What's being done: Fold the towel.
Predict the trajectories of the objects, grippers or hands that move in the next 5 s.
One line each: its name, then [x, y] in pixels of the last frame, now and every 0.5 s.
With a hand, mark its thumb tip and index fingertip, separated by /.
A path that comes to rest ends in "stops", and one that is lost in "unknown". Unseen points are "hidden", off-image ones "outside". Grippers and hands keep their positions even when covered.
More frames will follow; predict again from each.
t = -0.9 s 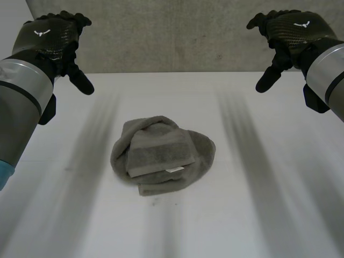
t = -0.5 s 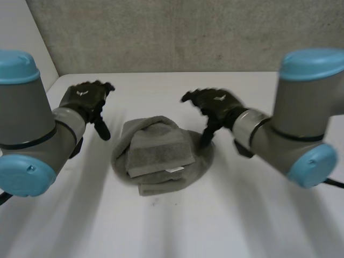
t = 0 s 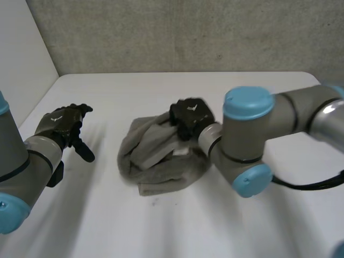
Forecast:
gray towel: [164, 154] [195, 161] [195, 161] [190, 148] [186, 146] [193, 150] [195, 147] [199, 134] [202, 130] [200, 104] [196, 83]
left robot hand: [91, 159]/[91, 110] [120, 171]/[127, 120] [135, 183]/[147, 146] [143, 177]/[158, 142] [152, 190]/[172, 151] [123, 177]/[142, 132] [118, 163]/[132, 129] [111, 129]/[124, 99] [103, 104]/[115, 78] [97, 97]/[108, 75] outside
right robot hand: [183, 137]/[173, 121] [275, 175]/[235, 134] [241, 171]/[224, 140] [251, 164]/[233, 140] [260, 165]/[242, 146] [274, 164]/[260, 144] [278, 160]/[267, 142] [286, 141]/[275, 121] [298, 120]/[282, 99] [309, 105]/[286, 84] outside

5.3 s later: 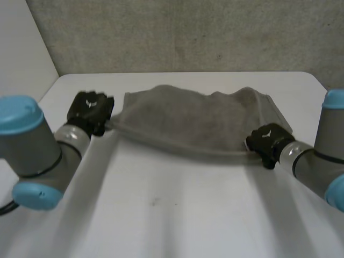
gray towel: [199, 121] [194, 131] [192, 133] [192, 133] [192, 133] [193, 132] [193, 139] [193, 149] [194, 137] [192, 140] [192, 140]
left robot hand: [102, 132]/[110, 116] [87, 145]/[95, 127] [87, 150]/[95, 133] [86, 151]/[94, 133] [86, 150]/[94, 133] [85, 151]/[93, 133] [89, 146]/[97, 129] [95, 141]/[102, 125] [105, 119]/[114, 95] [103, 132]/[116, 88] [99, 150]/[113, 101]
right robot hand: [268, 166]/[249, 147] [277, 163]/[260, 136] [268, 155]/[247, 132] [252, 158]/[234, 140] [255, 153]/[243, 143] [278, 143]/[269, 136] [293, 138]/[283, 130] [305, 135]/[295, 124] [285, 112]/[277, 89] [285, 132]/[273, 96] [292, 156]/[278, 125]

